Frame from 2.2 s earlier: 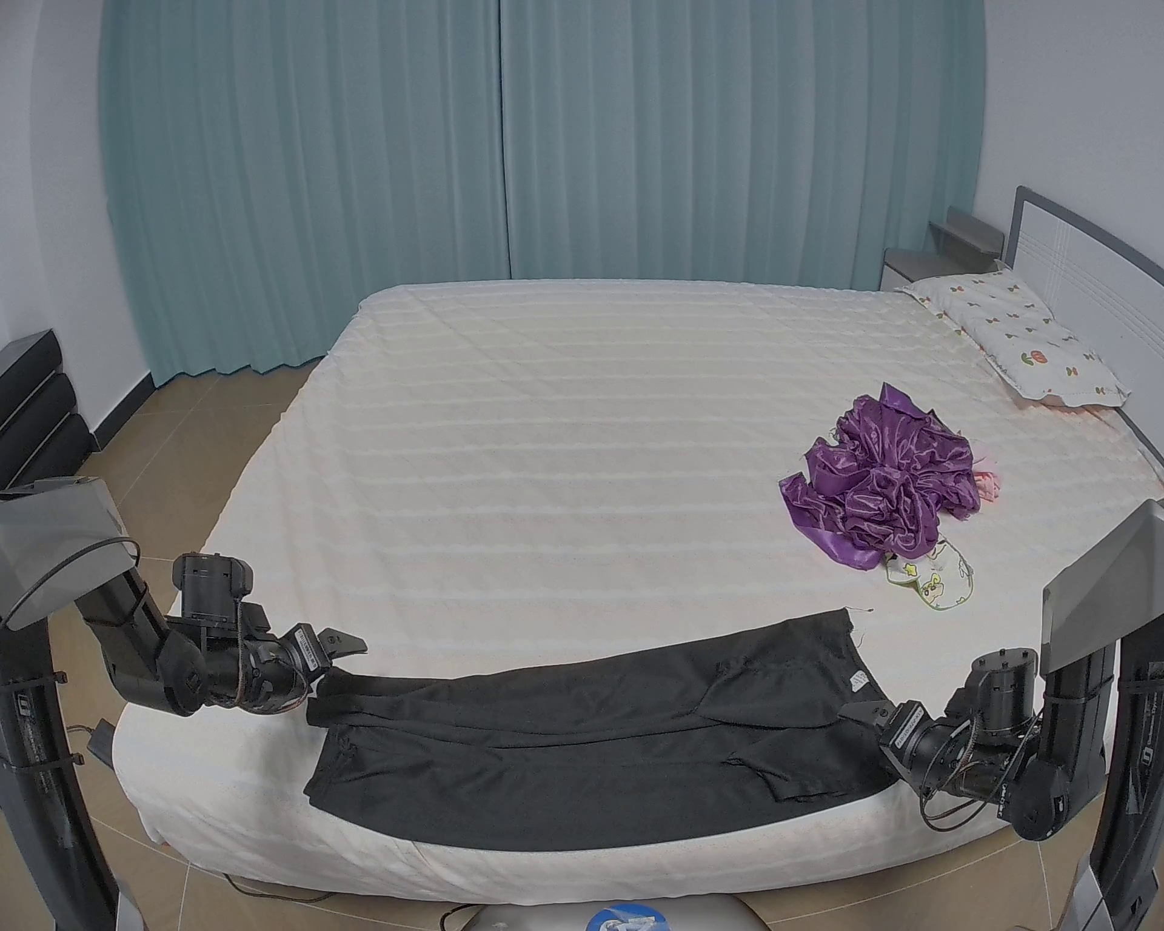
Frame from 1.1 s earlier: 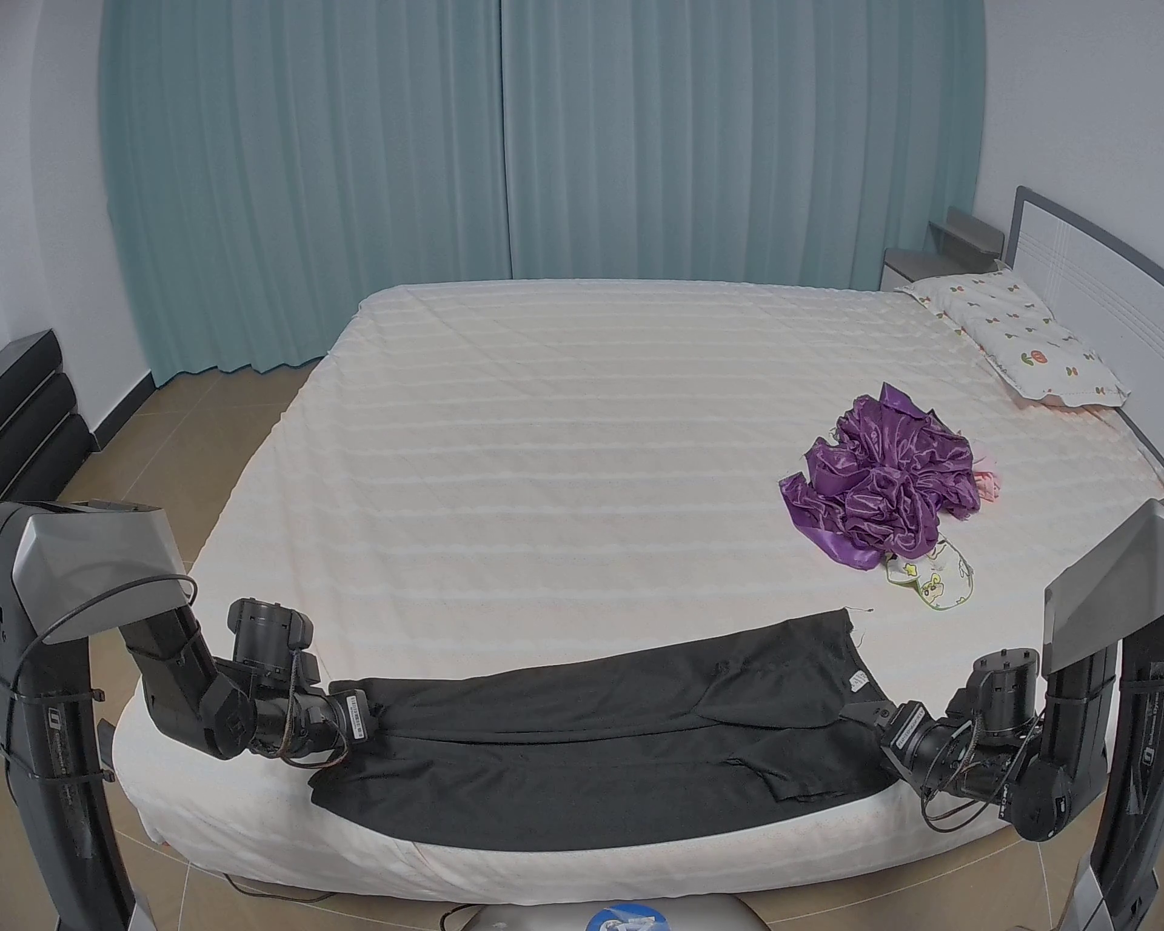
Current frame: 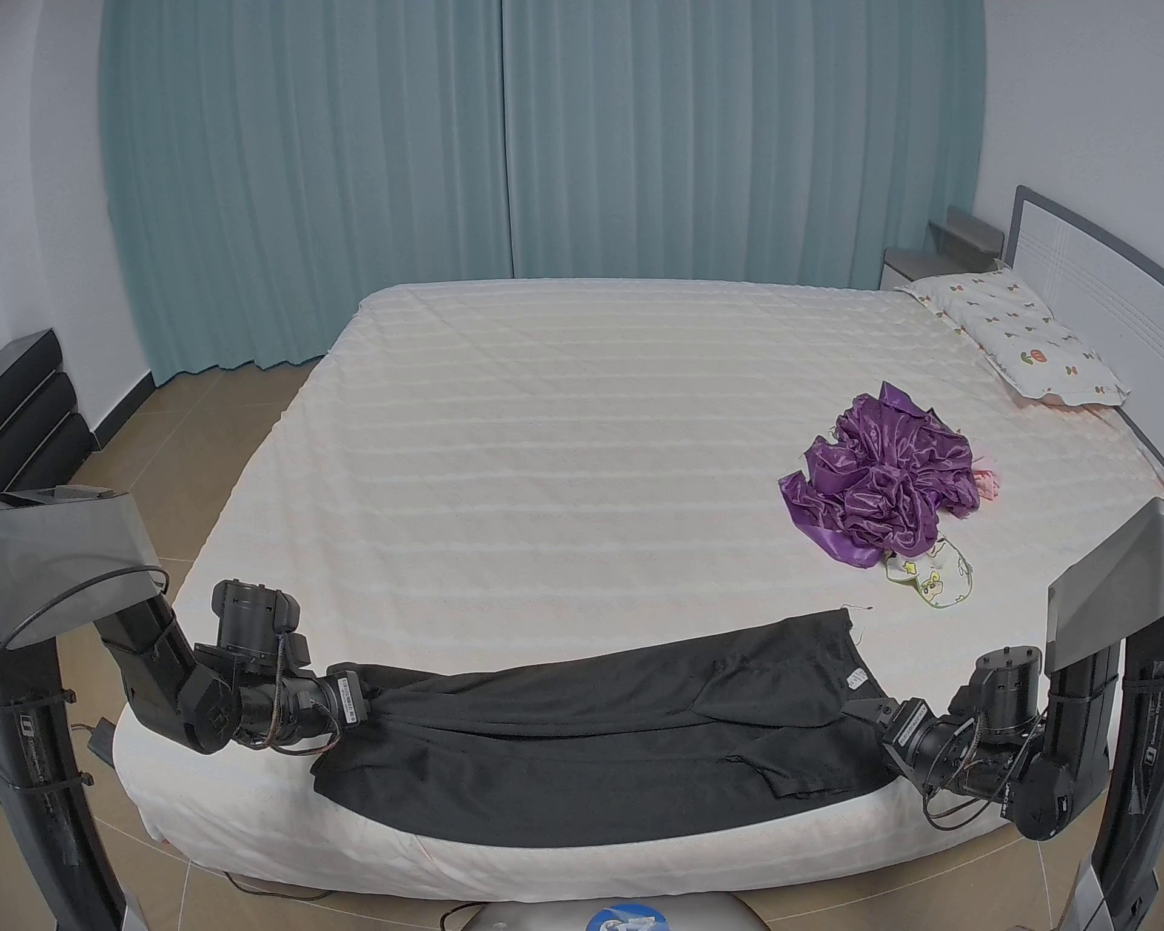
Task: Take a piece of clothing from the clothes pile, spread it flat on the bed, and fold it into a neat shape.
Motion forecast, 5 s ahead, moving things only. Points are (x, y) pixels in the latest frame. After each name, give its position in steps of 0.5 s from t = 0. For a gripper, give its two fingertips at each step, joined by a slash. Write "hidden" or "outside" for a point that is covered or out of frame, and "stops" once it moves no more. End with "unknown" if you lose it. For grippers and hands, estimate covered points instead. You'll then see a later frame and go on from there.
black trousers: (618, 736) (618, 715) (614, 710) (584, 708) (532, 706) (476, 706) (447, 711) (446, 715) (450, 715) (482, 715) (565, 718)
robot's left gripper: (360, 705)/(366, 704) (371, 675)/(377, 672) (385, 678)/(392, 676) (404, 674)/(411, 672) (441, 662)/(449, 660) (481, 648)/(489, 645) (488, 664)/(540, 643) (469, 662)/(548, 610) (380, 672)/(435, 605) (349, 683)/(396, 613) (338, 689)/(385, 621)
robot's right gripper: (849, 705)/(887, 754) (849, 704)/(887, 753) (851, 704)/(888, 753) (850, 705)/(888, 754) (848, 706)/(886, 755) (848, 710)/(887, 759) (847, 712)/(886, 760) (846, 717)/(885, 765) (831, 719)/(873, 765) (767, 711)/(825, 741) (693, 693)/(769, 712)

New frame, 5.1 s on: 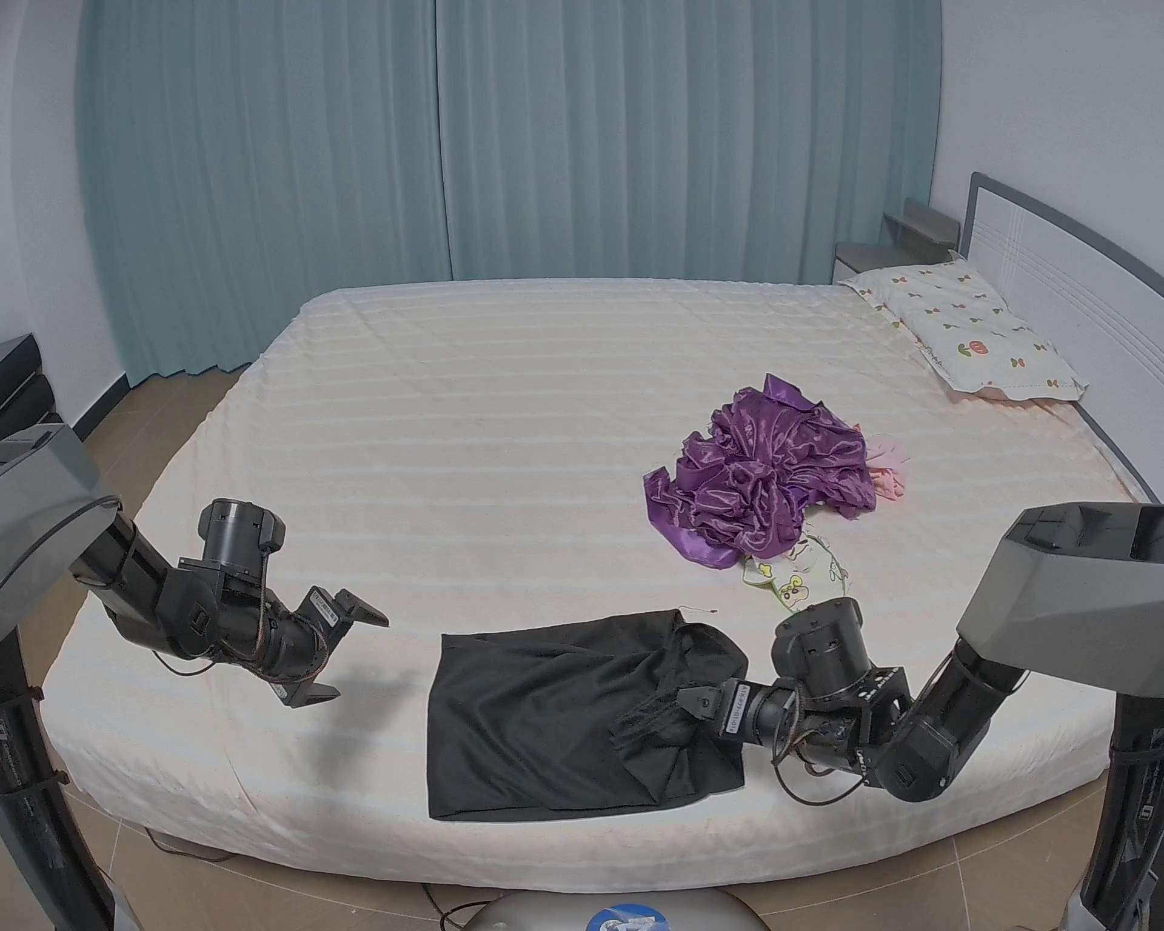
black trousers: (582, 718) (649, 724) (671, 729) (671, 729) (673, 729) (673, 729) (673, 729) (673, 728) (679, 729) stops
robot's right gripper: (680, 688)/(760, 704) (660, 692)/(747, 695) (729, 713)/(737, 713) (782, 728)/(787, 728) (846, 748)/(850, 748) (819, 724)/(886, 733) (797, 698)/(868, 714) (805, 733)/(813, 734) (841, 746)/(845, 746) (824, 729)/(889, 744) (802, 629)/(865, 657)

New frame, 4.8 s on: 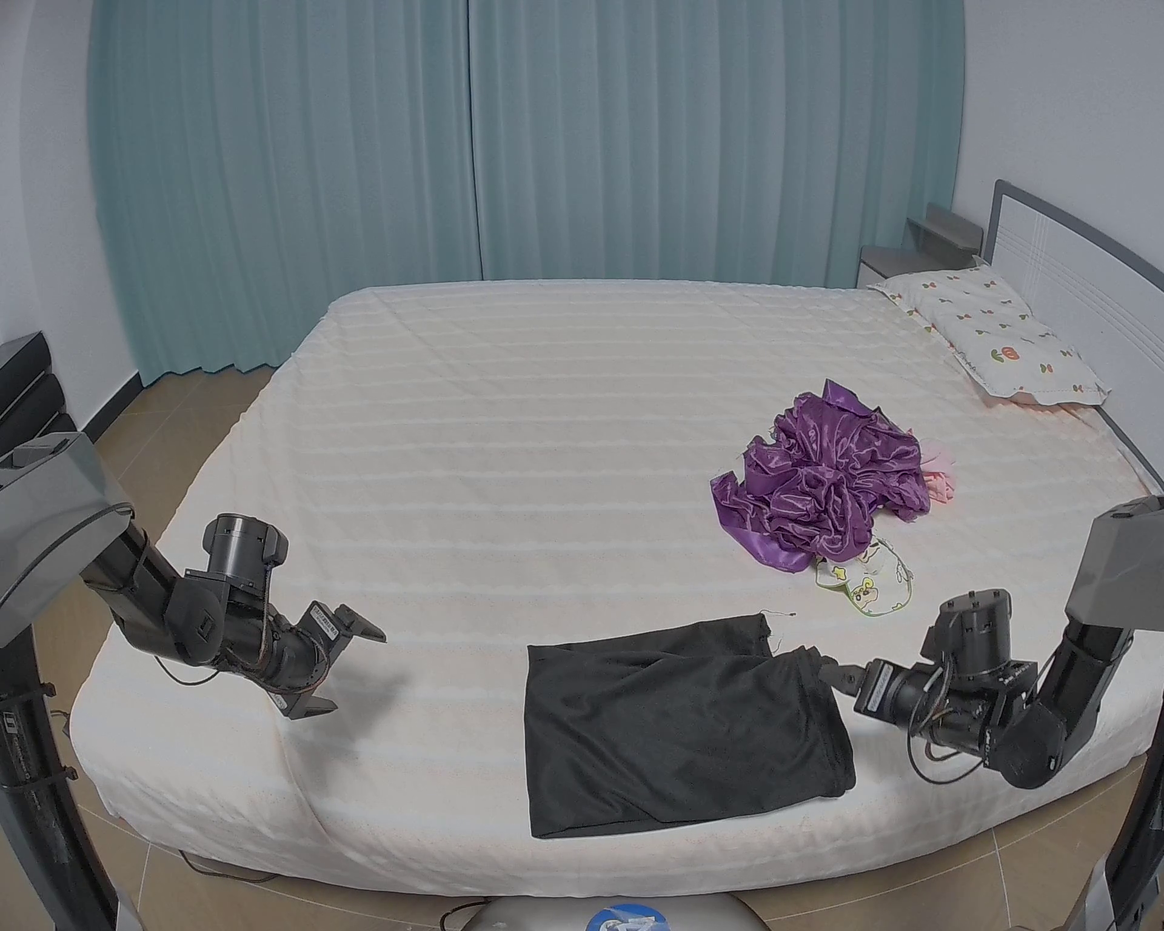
robot's right gripper: (823, 654)/(887, 680) (767, 637)/(829, 663) (768, 642)/(828, 664) (806, 623)/(809, 625) (814, 590)/(817, 592) (794, 593)/(842, 624) (808, 683)/(862, 700) (827, 747)/(833, 748) (843, 759)/(846, 759) (827, 750)/(879, 758) (843, 708)/(893, 728)

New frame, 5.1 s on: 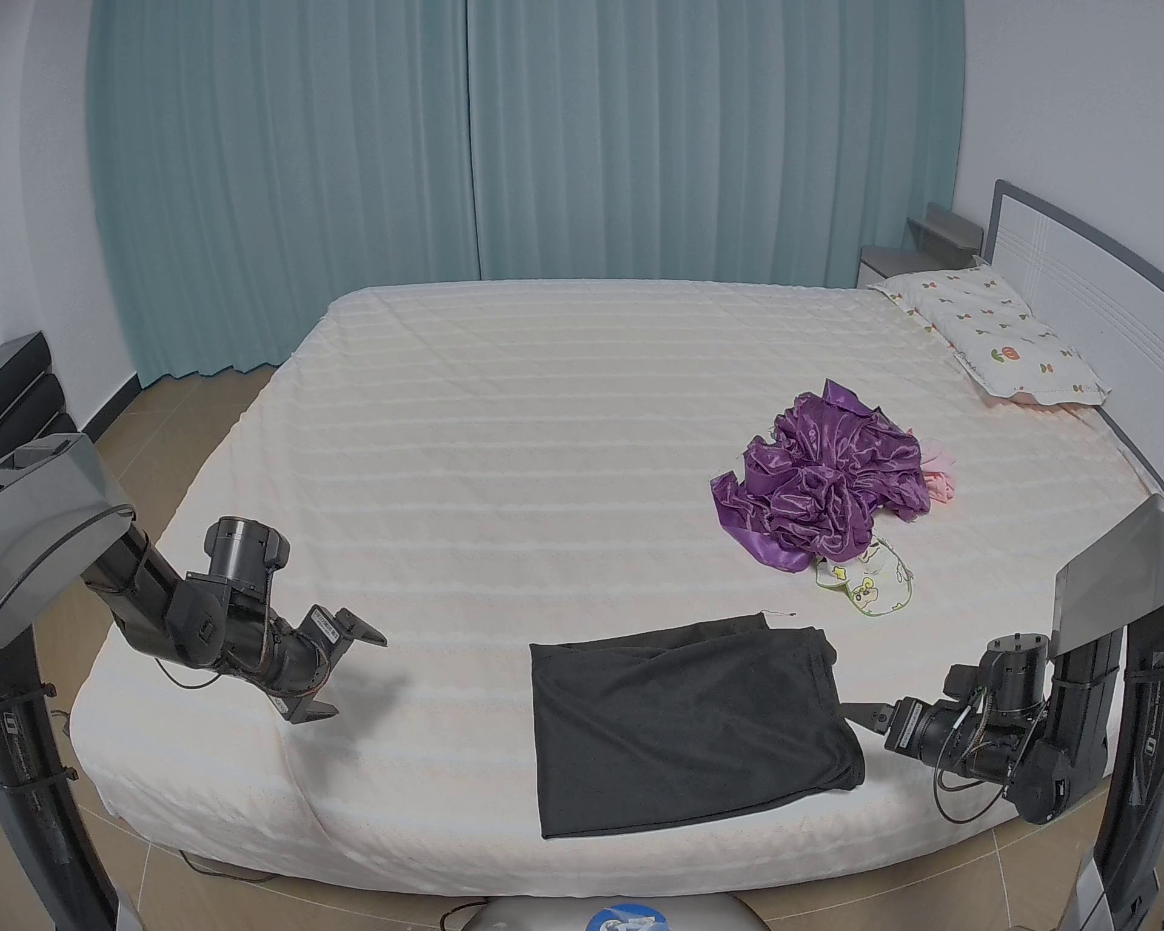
black trousers: (689, 727) (689, 727) (689, 727) (689, 727) (688, 727) (688, 724) (689, 707) (686, 704) (691, 701) (699, 700) (710, 697)
robot's right gripper: (845, 700)/(895, 720) (832, 683)/(879, 704) (812, 679)/(860, 699) (762, 695)/(812, 701) (767, 697)/(772, 697) (774, 690)/(778, 691) (775, 683)/(778, 684) (782, 667)/(786, 667) (792, 662)/(795, 663) (802, 663)/(805, 664) (813, 654)/(817, 654)

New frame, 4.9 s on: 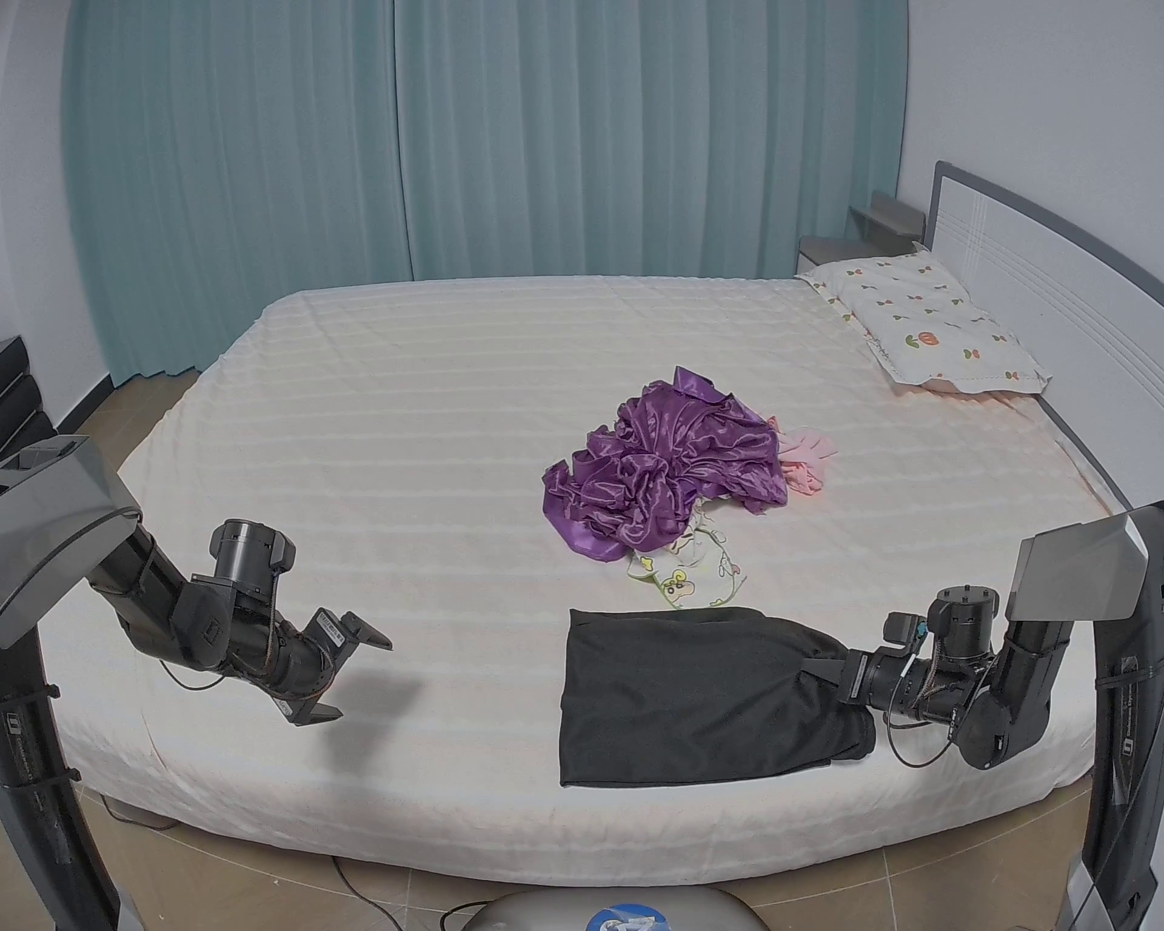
black trousers: (707, 698) (722, 693) (704, 693) (677, 709) (655, 726) (657, 744) stops
robot's right gripper: (810, 656)/(813, 657) (823, 649)/(826, 649) (809, 651)/(821, 653) (804, 638)/(843, 659) (781, 658)/(821, 681) (792, 683)/(811, 692) (809, 681)/(811, 682) (782, 675)/(829, 700) (796, 690)/(799, 692) (804, 677)/(806, 679) (796, 656)/(838, 687)

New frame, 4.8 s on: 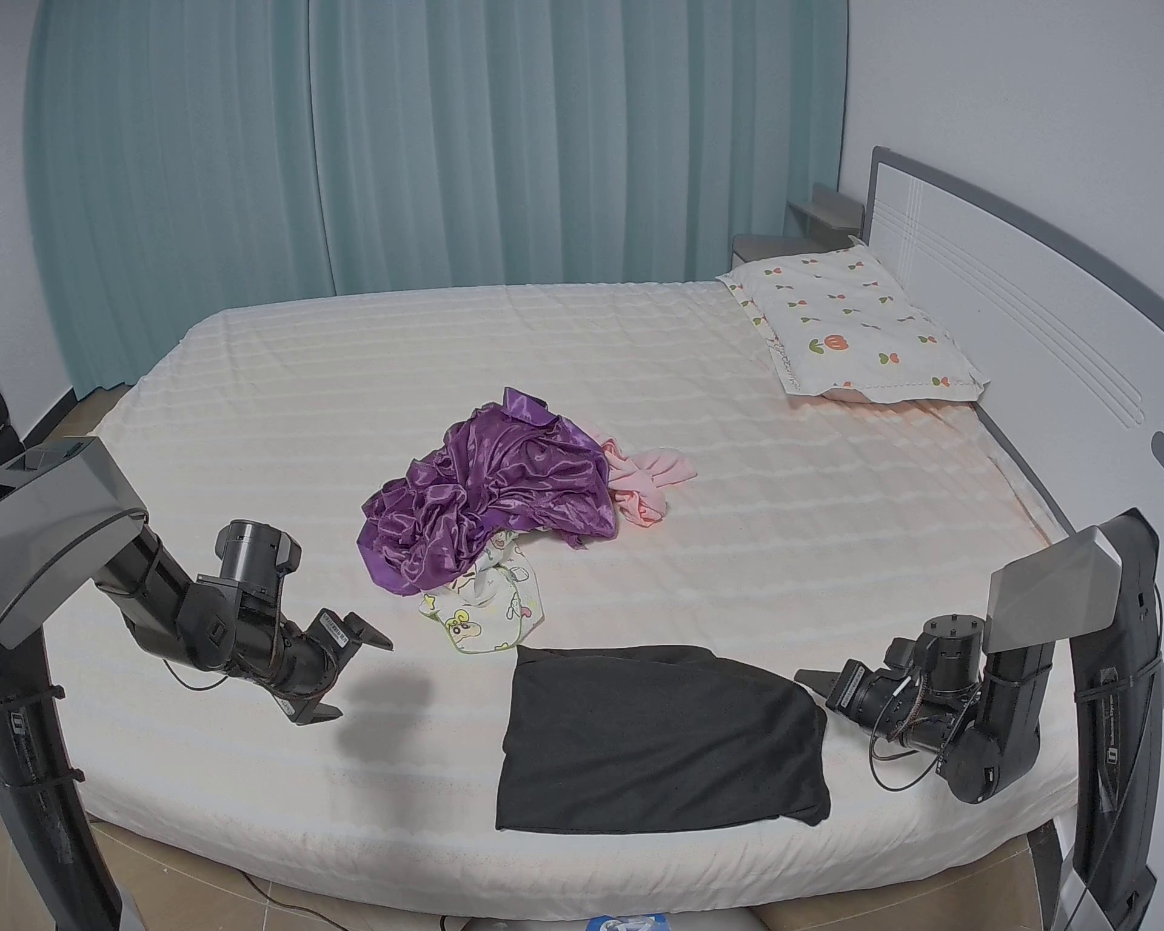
black trousers: (658, 740) (658, 736) (654, 704) stops
robot's right gripper: (797, 666)/(821, 684) (803, 707)/(851, 731) (786, 734)/(836, 753) (802, 750)/(805, 751) (815, 759)/(817, 760) (792, 714)/(841, 734) (764, 639)/(809, 665) (787, 637)/(789, 639) (793, 639)/(795, 640) (768, 620)/(808, 654) (783, 638)/(785, 640)

